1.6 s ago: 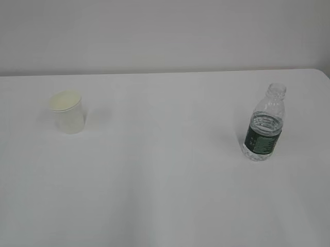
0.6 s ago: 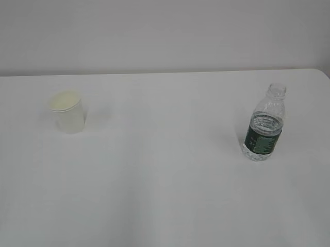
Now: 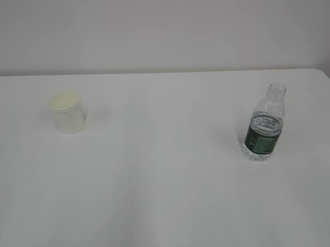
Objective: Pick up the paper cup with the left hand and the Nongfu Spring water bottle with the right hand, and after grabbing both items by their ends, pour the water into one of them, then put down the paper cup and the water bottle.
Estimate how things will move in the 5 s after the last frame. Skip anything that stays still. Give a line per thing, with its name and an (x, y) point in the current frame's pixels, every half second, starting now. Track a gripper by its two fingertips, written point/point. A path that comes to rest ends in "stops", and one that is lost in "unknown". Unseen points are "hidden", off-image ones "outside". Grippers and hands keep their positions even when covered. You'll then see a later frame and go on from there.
robot's left gripper: outside outside outside outside outside outside outside outside/(13, 107) outside/(8, 140) (1, 153)/(29, 161) (18, 168)/(44, 175)
robot's right gripper: outside outside outside outside outside outside outside (319, 114)/outside (300, 145)/outside (296, 159)/(328, 148) (282, 177)/(311, 167)

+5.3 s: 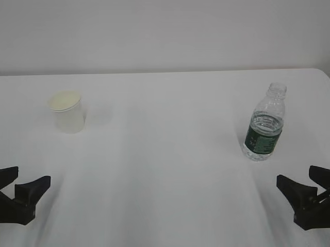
robot's left gripper: (21, 172)/(46, 180) (25, 156)/(54, 163) (25, 154)/(54, 161) (26, 151)/(55, 158) (30, 141)/(58, 148) stops
robot's right gripper: (279, 182)/(308, 172) (277, 167)/(306, 158) (271, 165)/(302, 157) (257, 163)/(285, 155) (255, 152)/(283, 145) (253, 143)/(282, 136) (252, 144)/(279, 138) (247, 148)/(274, 141) (244, 141)/(270, 135) (241, 139)/(266, 133) (240, 139)/(259, 133)

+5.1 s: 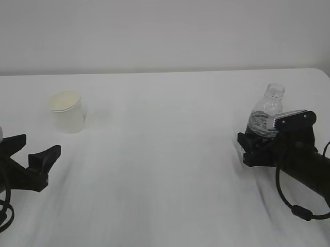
clear water bottle with green label: (262, 125) (261, 123) (261, 115) stops
robot's left gripper: (30, 140)/(58, 149) (30, 140)/(58, 149) (32, 133)/(60, 141) (44, 148)/(70, 156) (41, 137)/(67, 143) (45, 126)/(69, 132) (55, 125)/(77, 129) (59, 120)/(80, 125) (62, 106)/(83, 110) (64, 103)/(85, 107) (66, 103)/(85, 107)
robot's right gripper: (240, 139)/(259, 133) (240, 138)/(258, 132) (239, 131)/(257, 124) stops

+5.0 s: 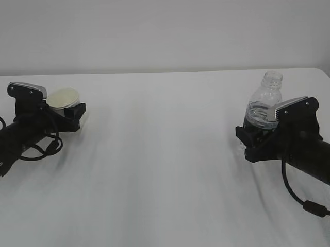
white paper cup: (66, 109) (70, 110) (78, 107) (89, 106) (99, 120) (105, 130) (123, 139) (137, 143) (150, 146) (162, 148) (163, 146)
clear water bottle with green label: (260, 115) (260, 115) (260, 115) (260, 115) (260, 115) (257, 117) (254, 118) (250, 116) (244, 113) (239, 110) (221, 104)
robot's left gripper: (66, 103)/(85, 107) (71, 104)/(89, 108) (80, 102)/(97, 108) (94, 98)/(108, 107) (107, 110)/(118, 122) (114, 121)/(121, 135) (131, 129)/(138, 146) (152, 135)/(158, 153) (169, 140)/(176, 160) (172, 141)/(179, 160) (173, 137)/(180, 157)
robot's right gripper: (238, 131)/(256, 124) (238, 131)/(256, 124) (238, 131)/(256, 124) (238, 131)/(256, 124) (238, 131)/(256, 124) (235, 133)/(253, 125) (233, 134)/(251, 125) (228, 136)/(244, 127) (224, 135)/(240, 125) (218, 127)/(232, 115) (202, 122)/(215, 108)

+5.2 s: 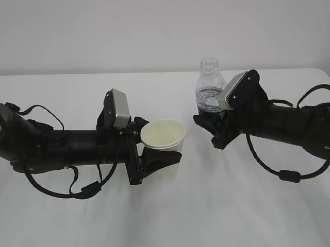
white paper cup: (163, 145) (163, 145) (168, 148) (171, 150) (176, 150) (177, 150) (177, 149) (181, 151) (183, 151) (182, 148) (182, 146)
clear water bottle with green label: (212, 100) (210, 100) (210, 101) (211, 101) (213, 100) (214, 97) (214, 94) (214, 93) (213, 90) (213, 89) (213, 87)
robot's left gripper: (173, 137)/(180, 156) (172, 137)/(180, 156) (178, 140)/(185, 160) (181, 142)/(188, 163) (187, 142)/(194, 163) (187, 142)/(194, 163) (187, 141)/(194, 162) (191, 143)/(198, 165) (193, 142)/(201, 163) (192, 139)/(200, 160) (192, 137)/(200, 158)
robot's right gripper: (196, 118)/(208, 102) (196, 117)/(207, 99) (198, 117)/(206, 97) (201, 115)/(208, 94) (203, 113)/(209, 92) (204, 108)/(210, 86) (204, 103)/(210, 81) (205, 99)/(210, 77) (207, 96)/(211, 74) (207, 91)/(211, 69) (207, 87)/(211, 65)

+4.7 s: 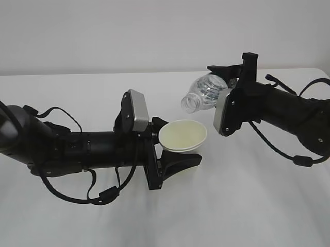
clear water bottle with green label: (213, 89) (213, 85) (213, 83) stops
robot's right gripper: (207, 91)/(211, 69) (208, 85)/(212, 63) (208, 82)/(212, 60) (208, 79)/(212, 57) stops

